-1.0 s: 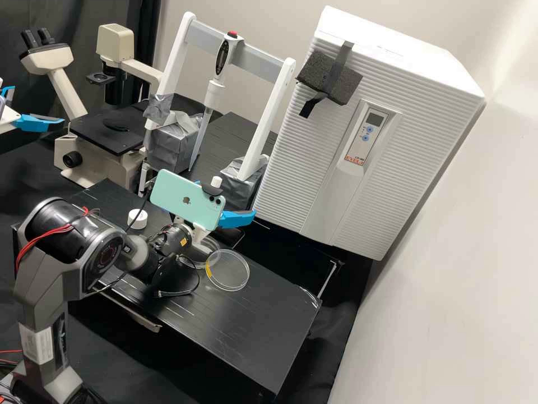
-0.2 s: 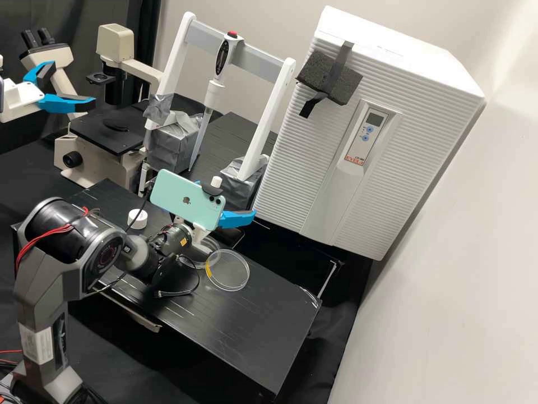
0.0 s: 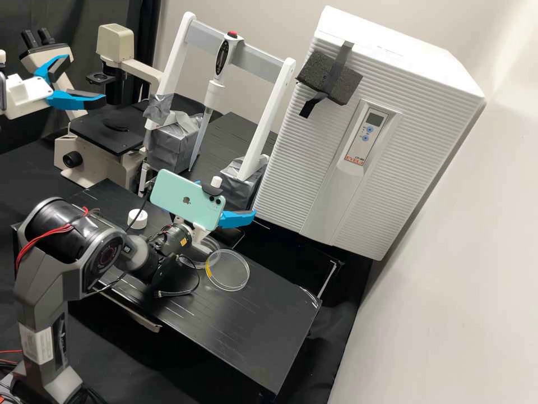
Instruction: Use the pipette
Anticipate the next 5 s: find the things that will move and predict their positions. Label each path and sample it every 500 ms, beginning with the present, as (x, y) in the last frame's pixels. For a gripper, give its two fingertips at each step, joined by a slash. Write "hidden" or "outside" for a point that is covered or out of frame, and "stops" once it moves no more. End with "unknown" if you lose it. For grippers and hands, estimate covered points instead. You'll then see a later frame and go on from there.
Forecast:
robot's left gripper: (96, 99)/(62, 60) (108, 90)/(78, 48) (121, 103)/(92, 61) (120, 100)/(91, 58) (114, 95)/(83, 56) (111, 93)/(80, 57) (111, 94)/(80, 58) (110, 92)/(79, 57) (108, 93)/(77, 59) stops
robot's right gripper: (254, 214)/(201, 184) (247, 159)/(183, 126) (231, 89)/(159, 60) (239, 90)/(175, 63) (234, 87)/(214, 79) (235, 91)/(216, 83) (235, 89)/(216, 81) (236, 89)/(217, 82) (232, 89)/(213, 81) (230, 88)/(211, 81) (228, 86)/(208, 78)

